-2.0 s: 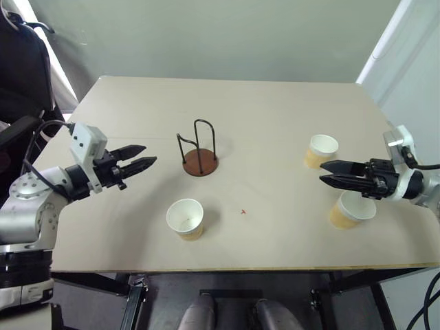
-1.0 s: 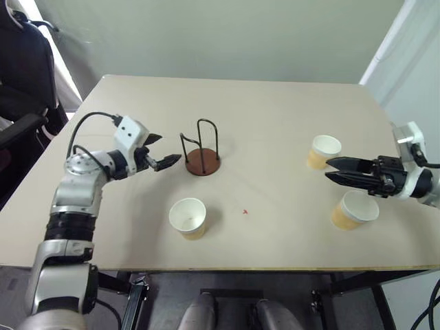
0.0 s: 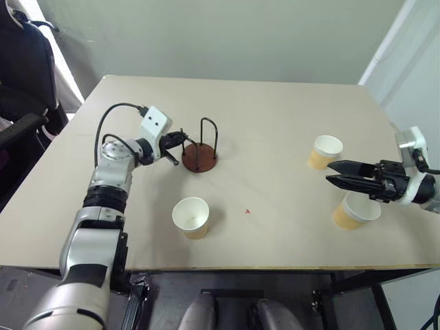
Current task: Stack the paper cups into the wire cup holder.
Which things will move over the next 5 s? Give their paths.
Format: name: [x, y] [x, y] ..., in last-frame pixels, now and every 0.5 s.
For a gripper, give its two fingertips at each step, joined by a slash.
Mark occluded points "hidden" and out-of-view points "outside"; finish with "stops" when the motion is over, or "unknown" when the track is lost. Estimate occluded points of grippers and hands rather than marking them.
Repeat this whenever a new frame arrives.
wire cup holder with wooden base: [199, 148] [219, 115] [261, 188] [257, 201] [257, 206] [258, 208] [259, 210] [257, 210] [256, 210] stops
yellow paper cup: [357, 210] [360, 210] [358, 209] [358, 209] [358, 209] [357, 208] [357, 208] [355, 208] [353, 208] [335, 188] [274, 153]
left gripper: [186, 135]/[188, 137] [200, 98]/[202, 102] [252, 159]/[253, 164] [250, 173]/[251, 178] [247, 169]/[250, 182] [225, 150]/[229, 174] [192, 136]/[194, 173] [172, 181]/[166, 218] [173, 188]/[168, 225] stops
right gripper: [327, 165]/[325, 177] [329, 164]/[327, 177] [331, 166]/[329, 178] [332, 167]/[329, 179] [333, 166]/[330, 178] [336, 169]/[333, 182] [346, 173]/[344, 187] [351, 196]/[348, 209] [349, 213]/[346, 222] [344, 187]/[335, 195] [292, 150]/[280, 163]

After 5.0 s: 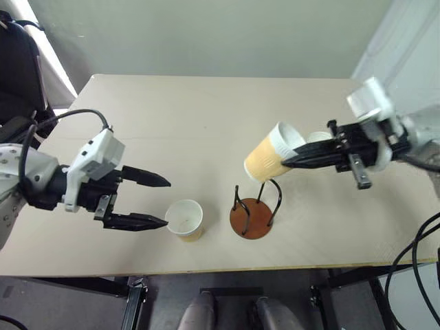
wire cup holder with wooden base: [254, 210] [252, 209] [251, 209] [247, 209] stops
yellow paper cup: [274, 153] [267, 178] [254, 206] [250, 206] stops
yellow paper cup: [319, 148] [317, 147] [316, 147] [312, 146] [301, 142] [290, 139] [267, 163] [259, 176] [254, 186] [251, 199] [250, 201]
yellow paper cup: [185, 220] [183, 219] [182, 219] [178, 220] stops
left gripper: [171, 185]/[169, 223] [171, 190]/[169, 229] [171, 190]/[170, 229] [173, 189]/[171, 228] [174, 190]/[172, 230] [174, 191]/[174, 231] [177, 193]/[176, 232] [176, 194]/[175, 234] [176, 201]/[173, 241] [175, 215]/[167, 257] [190, 223]/[181, 256]
right gripper: [292, 150]/[280, 163] [278, 177]/[271, 189] [274, 163]/[279, 196] [314, 131]/[307, 157] [312, 131]/[303, 152] [310, 131]/[299, 147] [287, 158]/[278, 172] [272, 173]/[266, 186] [278, 170]/[278, 190] [310, 149]/[323, 186] [323, 138]/[335, 179]

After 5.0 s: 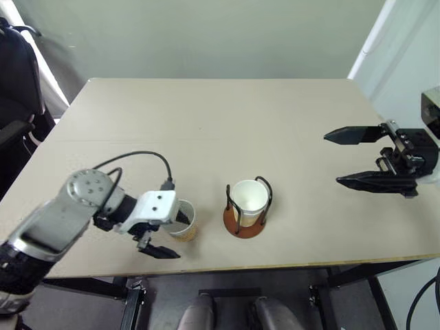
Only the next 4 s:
wire cup holder with wooden base: [246, 210] [249, 210] [253, 210] [256, 210] [257, 210] [257, 210] [257, 210] [256, 209] [253, 209]
yellow paper cup: [249, 207] [252, 207] [256, 207] [259, 207] [261, 207] [261, 207] [260, 207] [259, 206] [256, 206]
yellow paper cup: [250, 201] [252, 201] [257, 201] [260, 201] [262, 201] [262, 201] [261, 201] [260, 200] [258, 200]
yellow paper cup: [178, 220] [182, 208] [209, 173] [245, 163] [262, 169] [262, 182] [263, 195] [262, 195] [258, 195]
left gripper: [190, 223]/[181, 256] [184, 212]/[188, 227] [207, 175]/[215, 188] [242, 167]/[248, 182] [259, 174]/[263, 188] [266, 175]/[260, 198] [252, 168]/[238, 202] [189, 162]/[188, 190] [157, 159]/[163, 184]
right gripper: [323, 138]/[335, 179] [326, 137]/[335, 178] [329, 139]/[333, 178] [334, 141]/[334, 181] [339, 142]/[337, 183] [343, 142]/[340, 183] [349, 141]/[347, 178] [366, 139]/[364, 168] [373, 134]/[372, 161]

